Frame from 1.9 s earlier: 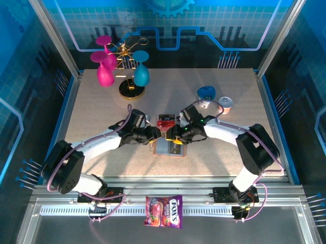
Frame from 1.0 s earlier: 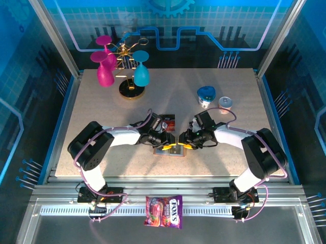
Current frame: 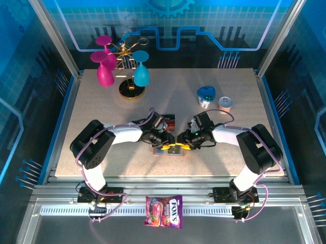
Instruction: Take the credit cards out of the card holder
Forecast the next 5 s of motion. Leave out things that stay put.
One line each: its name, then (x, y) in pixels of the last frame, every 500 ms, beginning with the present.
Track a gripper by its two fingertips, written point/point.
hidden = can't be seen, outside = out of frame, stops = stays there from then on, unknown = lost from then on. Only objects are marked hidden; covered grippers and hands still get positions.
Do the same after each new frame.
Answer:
black credit card: (174, 146) (173, 146) (173, 146) (172, 146) (171, 145) (171, 145) (170, 145) (169, 145) (167, 144) (165, 144) (163, 144)
robot's left gripper: (169, 147)/(174, 145) (168, 146)/(173, 144) (165, 141)/(170, 139) (165, 142)/(169, 140) (164, 145)/(168, 143) (166, 145)/(168, 143) (166, 145)/(168, 144) (167, 144)/(167, 144) (164, 142)/(164, 142) (159, 142)/(160, 142) (159, 142)/(160, 142)

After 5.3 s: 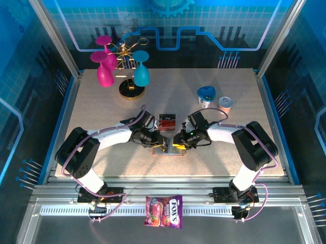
black credit card: (164, 144) (165, 144) (165, 144) (164, 140) (164, 135) (165, 125) (166, 117) stops
robot's left gripper: (161, 144)/(163, 144) (163, 142)/(164, 142) (163, 143)/(163, 143) (162, 139)/(163, 139) (163, 133)/(163, 134) (160, 123)/(160, 123) (166, 113)/(166, 114) (168, 114)/(168, 114) (167, 115)/(167, 115) (167, 117)/(167, 118) (167, 115)/(166, 119)
robot's right gripper: (173, 144)/(177, 146) (173, 144)/(177, 146) (173, 144)/(177, 147) (175, 142)/(179, 144) (183, 135)/(187, 137) (188, 132)/(191, 135) (191, 132)/(194, 134) (194, 132)/(198, 134) stops

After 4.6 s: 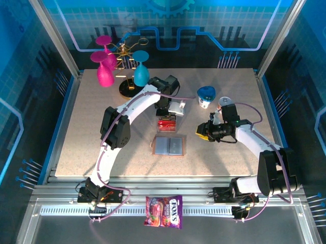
robot's left gripper: (166, 117)/(166, 118) (167, 114)/(166, 119) (166, 115)/(167, 120) (168, 115)/(173, 119) (170, 127)/(174, 127) (171, 140)/(175, 138) (174, 147)/(178, 145) (173, 149)/(176, 147) stops
robot's right gripper: (196, 132)/(199, 135) (196, 132)/(199, 135) (196, 132)/(199, 135) (192, 135)/(195, 137) (185, 139)/(189, 142) (184, 139)/(187, 142) (183, 141)/(187, 144) (181, 142)/(185, 145) (180, 144)/(183, 146) (179, 144)/(181, 146) (177, 145)/(179, 146)

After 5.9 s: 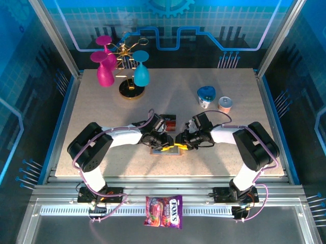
robot's left gripper: (169, 148)/(173, 146) (165, 148)/(170, 147) (164, 148)/(168, 146) (163, 148)/(167, 147) (164, 148)/(167, 147) (164, 148)/(167, 147) (164, 148)/(167, 147) (164, 148)/(167, 147) (164, 148)/(168, 146) (164, 147)/(168, 145) (155, 132)/(160, 129)
robot's right gripper: (175, 144)/(179, 146) (175, 144)/(179, 146) (175, 144)/(178, 146) (173, 144)/(176, 146) (172, 144)/(176, 146) (172, 145)/(175, 146) (172, 145)/(174, 147) (171, 145)/(174, 147) (170, 144)/(174, 145) (170, 144)/(173, 146) (165, 140)/(169, 141)

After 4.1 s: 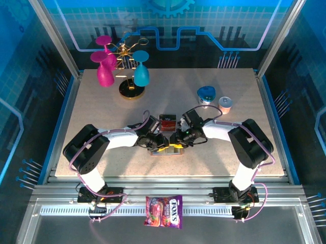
robot's left gripper: (164, 148)/(168, 146) (163, 145)/(168, 143) (150, 129)/(156, 127) (143, 132)/(150, 128) (145, 134)/(151, 131) (154, 138)/(160, 135) (166, 143)/(170, 141) (167, 145)/(170, 143) (166, 145)/(170, 143) (164, 146)/(168, 144) (163, 144)/(167, 142)
robot's right gripper: (170, 144)/(174, 146) (170, 144)/(173, 146) (163, 139)/(167, 141) (153, 143)/(159, 145) (152, 143)/(158, 145) (166, 138)/(172, 140) (175, 143)/(179, 145) stops

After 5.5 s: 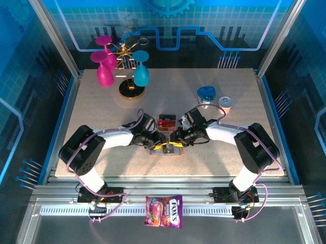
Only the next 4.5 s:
black credit card: (169, 145) (168, 145) (168, 145) (167, 145) (167, 145) (167, 145) (167, 144) (162, 144) (160, 144) (160, 141)
robot's left gripper: (161, 146)/(166, 143) (162, 145)/(167, 143) (161, 146)/(166, 143) (161, 145)/(165, 142) (161, 146)/(165, 144) (162, 145)/(164, 143) (163, 144)/(164, 144) (158, 141)/(158, 141) stops

